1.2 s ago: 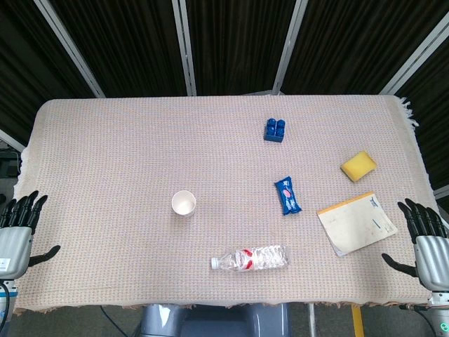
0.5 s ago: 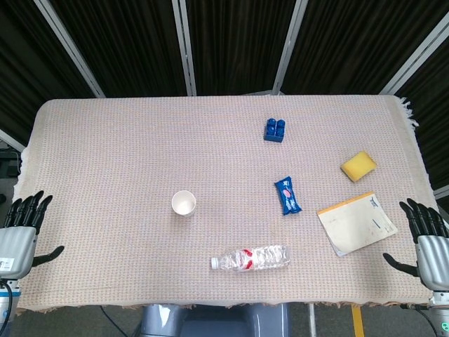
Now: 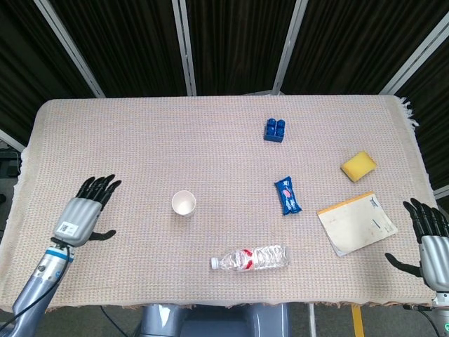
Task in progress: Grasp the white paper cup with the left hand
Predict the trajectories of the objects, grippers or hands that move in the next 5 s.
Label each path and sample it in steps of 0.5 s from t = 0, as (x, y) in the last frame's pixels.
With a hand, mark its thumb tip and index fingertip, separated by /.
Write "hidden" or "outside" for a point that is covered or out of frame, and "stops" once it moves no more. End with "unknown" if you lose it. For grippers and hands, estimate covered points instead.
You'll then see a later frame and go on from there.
white paper cup: (184, 204) (184, 204) (184, 204) (183, 207) (178, 212) (166, 211) (161, 207) (160, 208) (163, 208) (170, 207) (172, 208)
left robot hand: (115, 232)/(120, 182) (161, 224)/(173, 178) (180, 221)/(192, 185) (182, 220)/(188, 195) (175, 221)/(178, 202) (162, 222)/(167, 198) (161, 222)/(170, 189) (164, 221)/(174, 194) (168, 219)/(176, 196) (174, 218)/(177, 197) (178, 217)/(177, 197)
right robot hand: (387, 254)/(404, 202) (390, 253)/(411, 201) (393, 251)/(415, 199) (393, 251)/(416, 199) (392, 251)/(413, 200) (391, 252)/(412, 200) (391, 252)/(412, 200) (392, 251)/(414, 199) (393, 251)/(416, 199) (393, 251)/(415, 199) (390, 252)/(411, 200)

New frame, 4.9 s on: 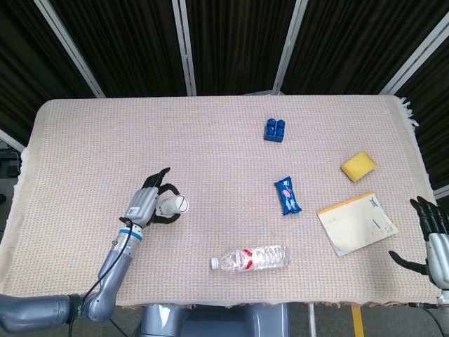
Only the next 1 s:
white paper cup: (173, 206) (170, 218) (162, 220)
left robot hand: (179, 215)/(178, 194) (174, 226)/(174, 206) (161, 229)/(163, 208)

